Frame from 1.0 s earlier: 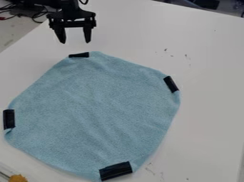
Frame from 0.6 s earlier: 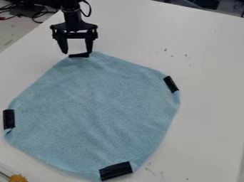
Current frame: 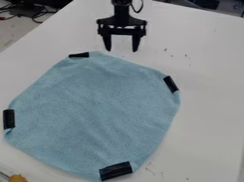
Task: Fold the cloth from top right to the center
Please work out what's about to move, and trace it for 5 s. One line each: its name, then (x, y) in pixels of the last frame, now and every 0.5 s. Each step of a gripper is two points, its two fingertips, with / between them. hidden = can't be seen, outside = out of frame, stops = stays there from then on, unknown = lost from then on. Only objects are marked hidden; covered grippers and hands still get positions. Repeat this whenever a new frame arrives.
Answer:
light blue cloth with black taped corners: (93, 113) (93, 113) (93, 113) (93, 113) (96, 112) (97, 112) (91, 112) (83, 114) (77, 117) stops
black robot gripper: (109, 51)/(135, 52) (142, 68)/(168, 66) (156, 76)/(182, 74) (167, 82)/(188, 80) (170, 82)/(180, 81) (172, 81)/(176, 80) (148, 71)/(152, 70) (116, 65)/(120, 63) (77, 79)/(82, 76) (63, 92)/(71, 88) (45, 83)/(68, 75)

